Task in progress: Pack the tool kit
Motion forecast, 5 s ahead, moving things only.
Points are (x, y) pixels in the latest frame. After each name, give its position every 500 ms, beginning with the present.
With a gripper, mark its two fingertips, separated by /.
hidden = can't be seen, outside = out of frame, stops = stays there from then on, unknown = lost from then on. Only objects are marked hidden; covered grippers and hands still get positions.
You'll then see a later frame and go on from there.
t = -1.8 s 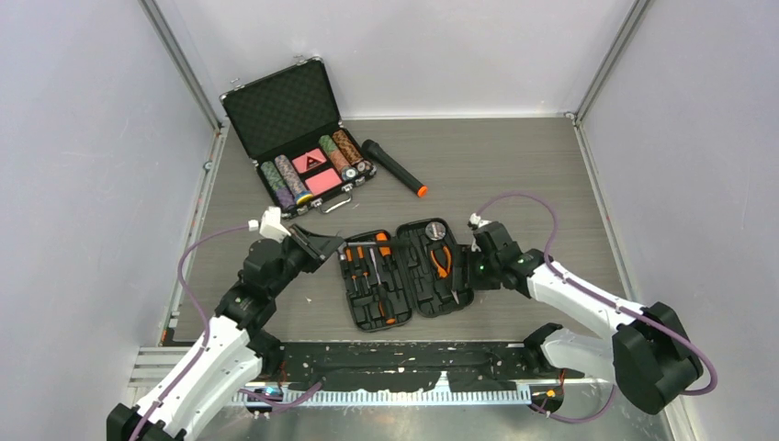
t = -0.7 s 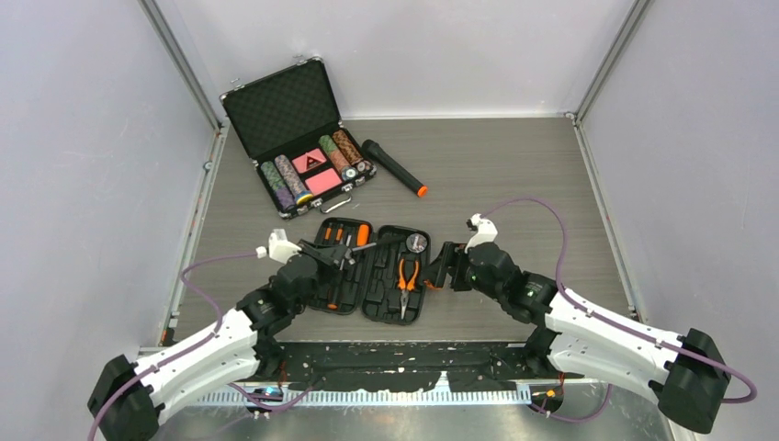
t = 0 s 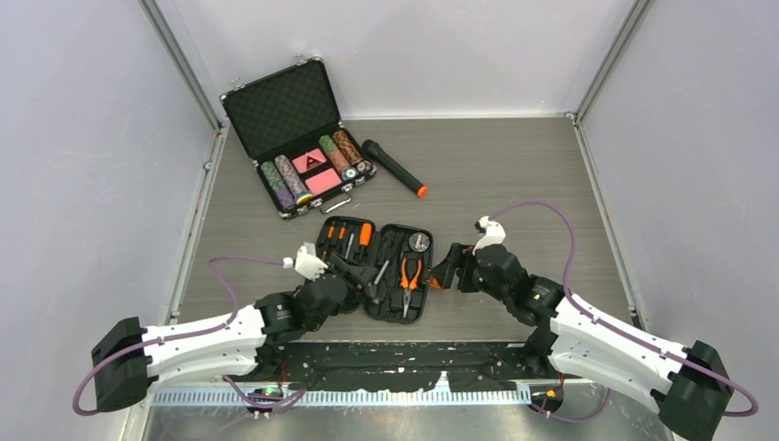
small hammer with black handle: (385, 266) (386, 269) (387, 272) (387, 273) (387, 274) (387, 273) (387, 272) (389, 274) (391, 282) stops
robot's left gripper: (361, 279)/(373, 266) (357, 283)/(374, 271) (367, 264)/(389, 267) (388, 266)/(398, 270) (389, 268)/(391, 270) (385, 269)/(390, 273) (390, 267)/(390, 268) (394, 272)/(395, 272) (393, 280)/(394, 280) (380, 268)/(403, 267) (367, 290)/(377, 290)
robot's right gripper: (433, 271)/(456, 272) (424, 274)/(446, 268) (429, 266)/(451, 259) (462, 260)/(486, 259) (468, 259)/(493, 260) (469, 260)/(495, 261) (470, 260)/(495, 262) (468, 261)/(494, 262) (467, 262)/(492, 263) (455, 267)/(480, 264) (417, 260)/(435, 253)

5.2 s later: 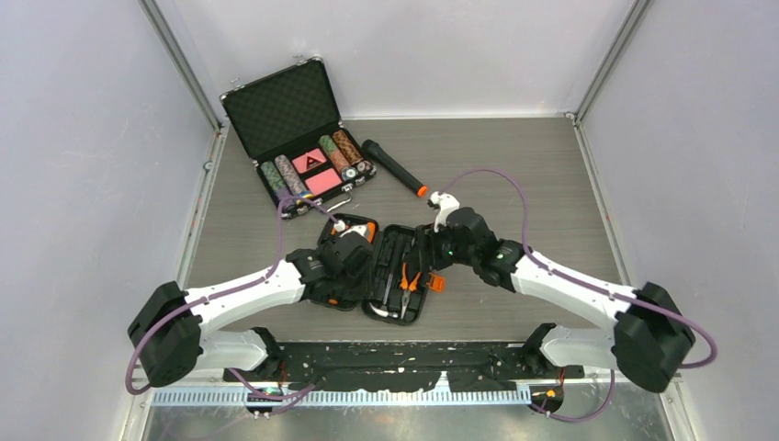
robot's left gripper: (368, 293)/(375, 293) (369, 299)/(372, 299) (371, 302)/(371, 302) (369, 300)/(372, 300) (372, 290)/(377, 290) (376, 305)/(379, 305) (382, 308)/(382, 308) (379, 307)/(384, 307) (322, 247)/(351, 242) (294, 268)/(319, 257) (315, 277)/(330, 272)
robot's right gripper: (406, 259)/(423, 253) (391, 256)/(399, 254) (390, 261)/(393, 260) (392, 263)/(395, 262) (391, 255)/(397, 254) (391, 260)/(394, 259) (391, 261)/(393, 261) (390, 259)/(395, 258) (410, 235)/(426, 233) (422, 265)/(438, 264) (419, 265)/(435, 264)

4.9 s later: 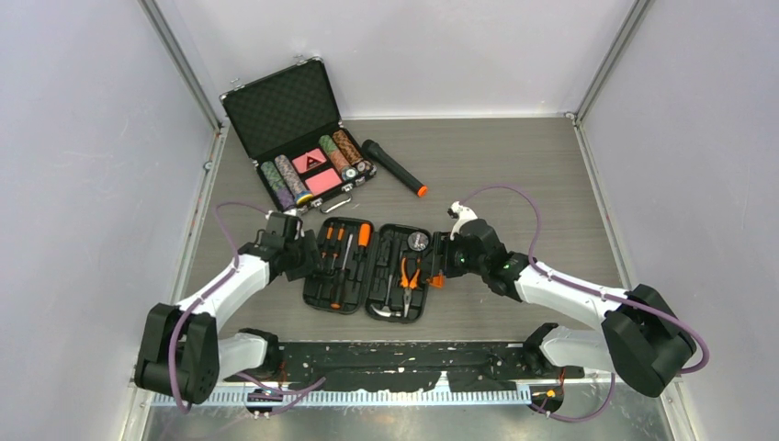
black tool case with orange latch: (368, 269) (384, 273) (385, 273) (381, 272) (371, 268) (383, 267) (389, 271) stops
small hammer with black handle: (391, 281) (406, 280) (407, 280) (403, 281) (389, 283) (386, 284) hidden hidden hidden hidden hidden
robot's left gripper: (312, 273)/(327, 268) (318, 288)/(337, 282) (322, 293)/(330, 291) (322, 286)/(322, 286) (320, 263)/(320, 263) (347, 256)/(349, 257) (408, 271)/(422, 279) (385, 261)/(404, 267) (387, 265)/(401, 269) (400, 286)/(405, 287) (396, 282)/(400, 283)
robot's right gripper: (419, 265)/(435, 264) (428, 262)/(445, 260) (440, 259)/(458, 258) (434, 268)/(451, 267) (418, 269)/(433, 269) (413, 268)/(426, 269) (411, 268)/(424, 270) (428, 260)/(447, 260) (440, 268)/(459, 269) (436, 278)/(446, 281) (428, 275)/(444, 271)

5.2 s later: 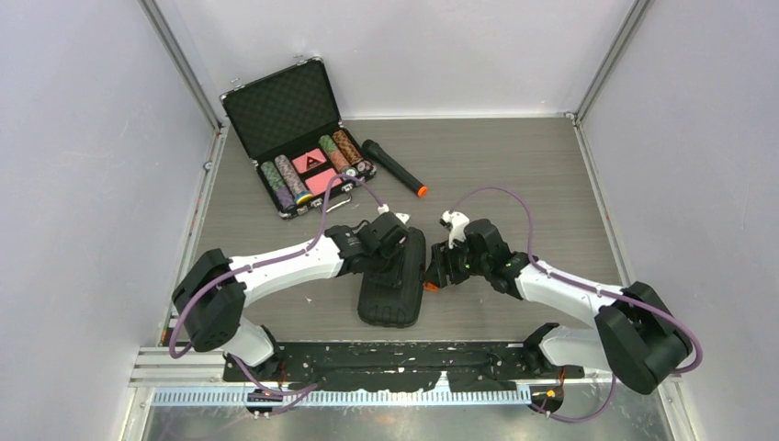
black tool case with orange latch: (392, 277) (379, 269) (376, 267) (374, 266) stops
robot's left gripper: (395, 282)/(399, 283) (376, 270)/(379, 271) (375, 269)/(377, 270) (373, 268)/(375, 269) (371, 268)/(373, 269) (371, 269)/(373, 270) (368, 272)/(382, 276) (373, 274)/(403, 292) (379, 268)/(407, 286) (381, 268)/(396, 278) (382, 268)/(390, 273)
robot's right gripper: (424, 277)/(439, 270) (411, 287)/(422, 279) (408, 269)/(419, 261) (400, 269)/(409, 267) (401, 266)/(406, 266) (403, 264)/(405, 265) (400, 267)/(402, 269) (399, 267)/(401, 269) (399, 267)/(401, 269) (399, 265)/(402, 267) (413, 261)/(422, 264)

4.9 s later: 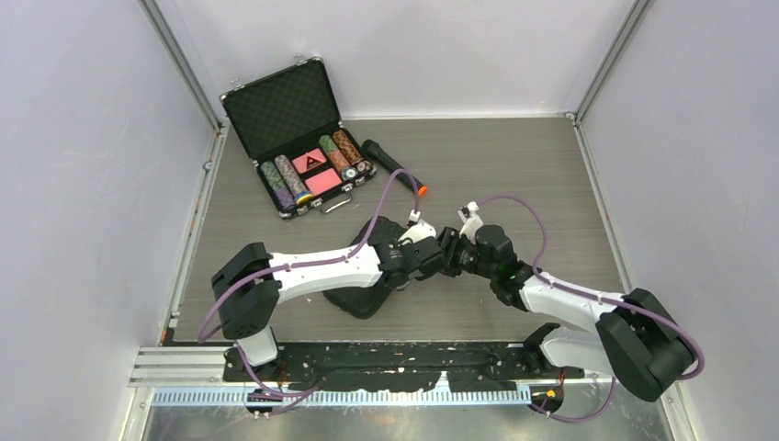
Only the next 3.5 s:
robot's left gripper: (381, 268)/(390, 273) (381, 268)/(390, 273) (382, 268)/(390, 273) (381, 267)/(389, 271) (359, 251)/(381, 258) (253, 230)/(294, 222) (189, 264)/(229, 248) (208, 266)/(248, 251)
robot's right gripper: (411, 259)/(420, 262) (413, 284)/(415, 285) (401, 288)/(403, 289) (393, 283)/(394, 284) (409, 273)/(412, 275) (473, 223)/(497, 231) (569, 230)/(611, 242) (570, 237)/(613, 252)

